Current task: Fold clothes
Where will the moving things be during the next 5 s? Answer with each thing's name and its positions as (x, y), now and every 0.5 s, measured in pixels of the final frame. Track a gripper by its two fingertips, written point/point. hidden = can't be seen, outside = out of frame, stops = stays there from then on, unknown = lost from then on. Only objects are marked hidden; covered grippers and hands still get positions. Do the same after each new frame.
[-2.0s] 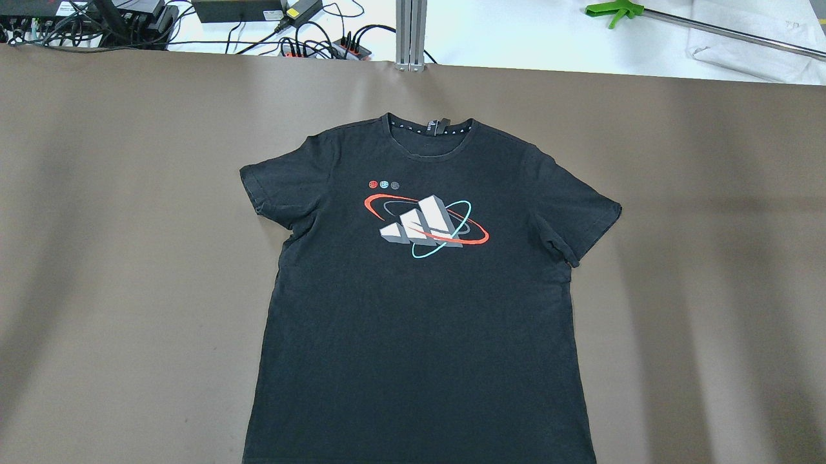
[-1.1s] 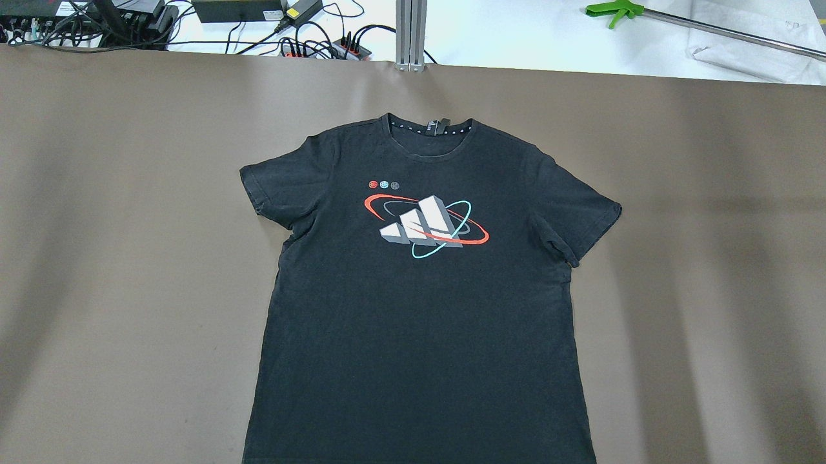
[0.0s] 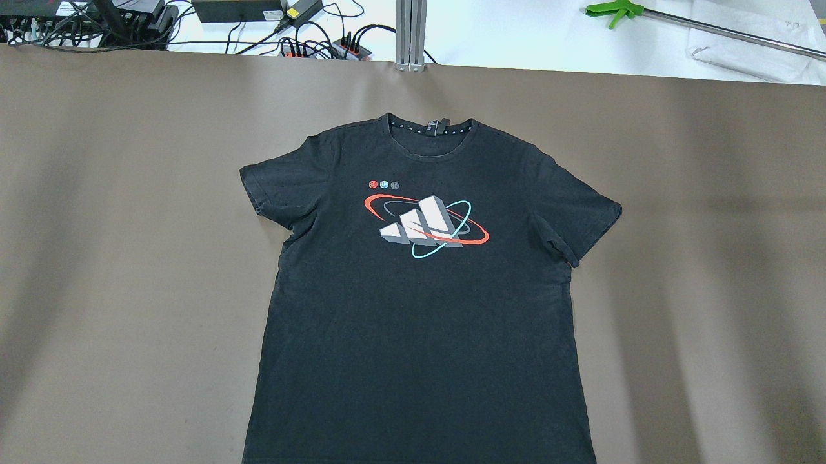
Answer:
robot's left gripper: outside outside outside (5, 83)/(50, 97) (123, 77)/(164, 90) (184, 55)/(224, 66) (203, 53)/(242, 64) (207, 56)/(246, 67) stops
robot's right gripper: outside outside outside (784, 163)/outside (723, 162)/(765, 154) (681, 162)/(719, 158) (634, 172)/(671, 171) (603, 196)/(640, 195) (591, 210)/(626, 209) (595, 212)/(612, 211) (599, 206)/(602, 206)

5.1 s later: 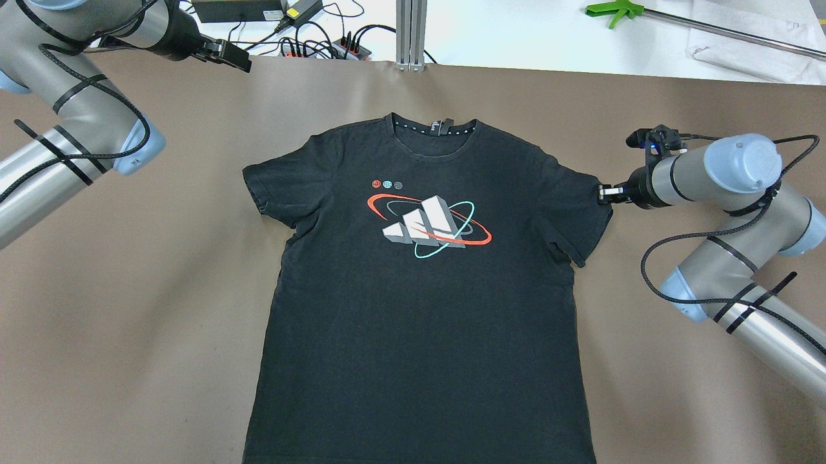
robot's left gripper: (209, 57)/(249, 67) (208, 57)/(248, 67) (207, 59)/(247, 69) (205, 61)/(245, 72) (204, 63)/(243, 73) (217, 104)/(254, 116) (227, 141)/(263, 155) (229, 152)/(263, 167) (238, 162)/(268, 175) (243, 171)/(266, 181) (250, 182)/(251, 183)
robot's right gripper: (598, 201)/(601, 201) (571, 183)/(574, 183) (515, 173)/(517, 173) (490, 175)/(493, 174) (469, 176)/(504, 175) (477, 161)/(517, 162) (486, 153)/(526, 156) stops

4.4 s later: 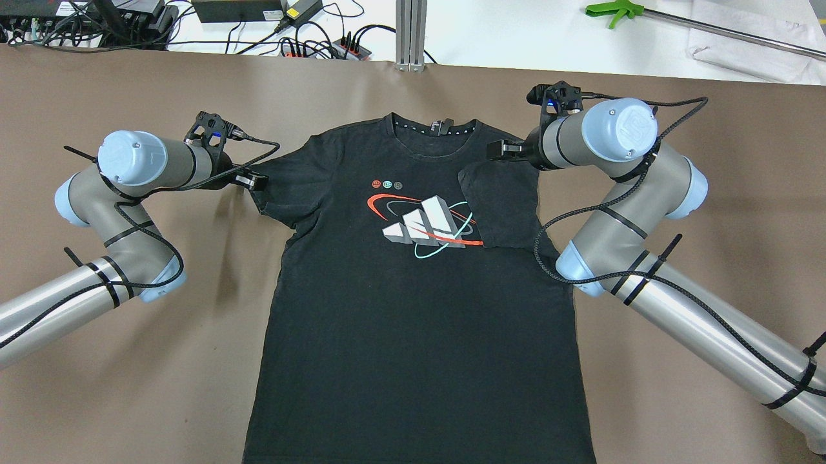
robot's left gripper: (244, 170)/(266, 180) (248, 180)/(255, 183) (254, 178)/(255, 179) (269, 162)/(270, 163) (293, 161)/(294, 161) (344, 157)/(345, 157) (393, 154)/(394, 155) (390, 154)/(407, 156) (370, 147)/(412, 149) (310, 174)/(353, 174) (264, 222)/(305, 217)
robot's right gripper: (492, 156)/(532, 158) (490, 155)/(530, 157) (490, 156)/(530, 158) (492, 157)/(532, 159) (501, 164)/(540, 166) (504, 170)/(543, 172) (510, 175)/(549, 176) (511, 175)/(550, 176) (508, 175)/(547, 177) (543, 212)/(581, 215) (574, 252)/(612, 263)

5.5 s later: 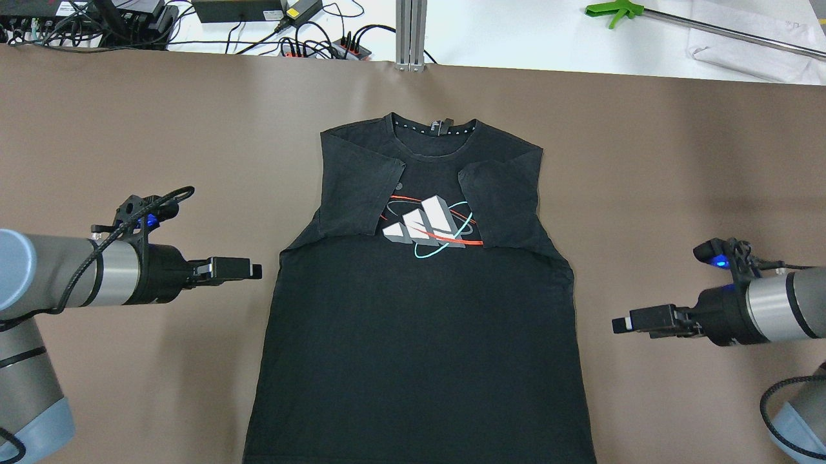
robot's left gripper: (222, 278)/(261, 272) (209, 302)/(248, 298) (210, 303)/(249, 298) (213, 307)/(253, 303) (214, 308)/(254, 304) (213, 308)/(253, 304) (214, 309)/(254, 305) (216, 314)/(256, 311) (216, 370)/(257, 371) (232, 426)/(272, 430) (230, 437)/(270, 441)
robot's right gripper: (612, 325)/(646, 330) (594, 397)/(627, 397) (585, 442)/(616, 438) (589, 462)/(621, 457) outside outside outside outside outside outside outside

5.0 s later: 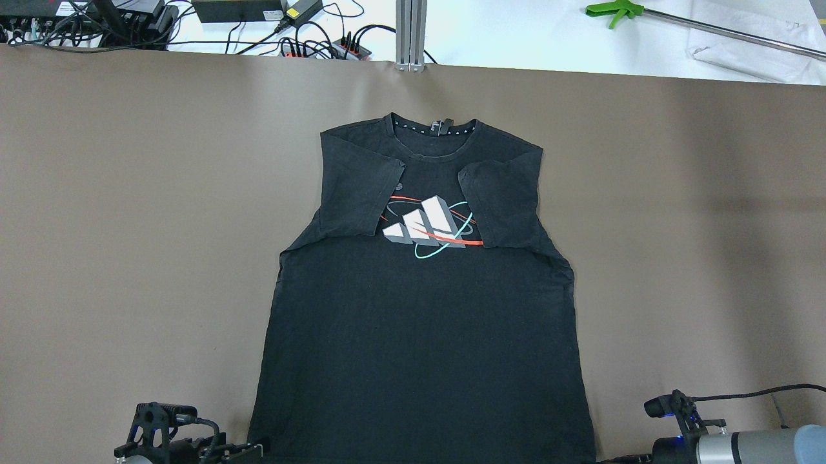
black printed T-shirt: (425, 303) (425, 303) (425, 303) (426, 303) (428, 304) (429, 307) (427, 326) (415, 352) (414, 351) (417, 337) (421, 321)
robot's left gripper: (229, 437)/(270, 441) (230, 444)/(270, 450) (232, 450)/(272, 456) (241, 449)/(273, 454) (277, 451)/(279, 451) (273, 455)/(274, 455) outside outside outside (221, 395)/(222, 395) (238, 338)/(239, 338)
robot's right gripper: outside outside outside outside outside (581, 461)/(582, 461) outside outside outside (624, 403)/(624, 403) (621, 318)/(621, 318)

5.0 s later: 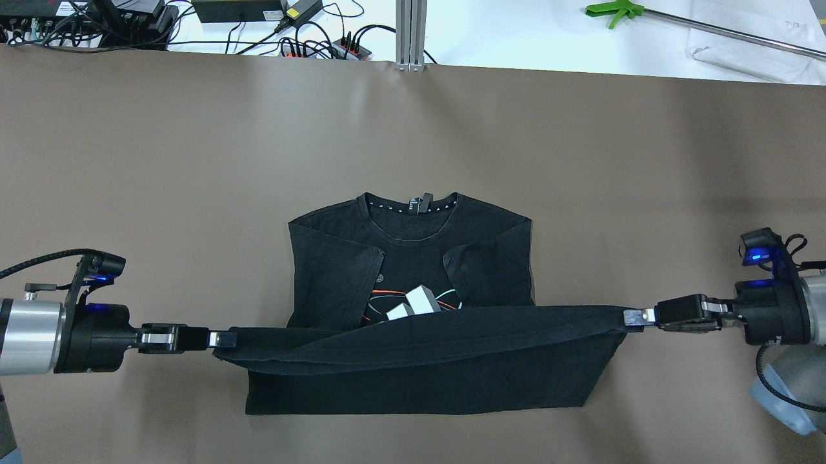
black printed T-shirt: (421, 321) (417, 311) (416, 298) (416, 286) (415, 273) (414, 266) stops
robot's left gripper: (238, 338)/(239, 338) (242, 276)/(242, 276) (263, 232)/(264, 232) (274, 209)/(275, 208) (264, 196)/(265, 195) (262, 192)/(263, 192) (262, 189)/(265, 188) (249, 186)/(273, 176) (242, 174)/(271, 161) (239, 167)/(267, 154) (239, 164)/(267, 151)
robot's right gripper: (621, 317)/(621, 318) (603, 271)/(603, 271) (570, 227)/(571, 228) (561, 199)/(562, 199) (565, 185)/(565, 185) (567, 183)/(568, 184) (556, 173)/(564, 179) (553, 175)/(578, 193) (559, 232)/(589, 251) (555, 290)/(587, 309) (557, 322)/(590, 338)

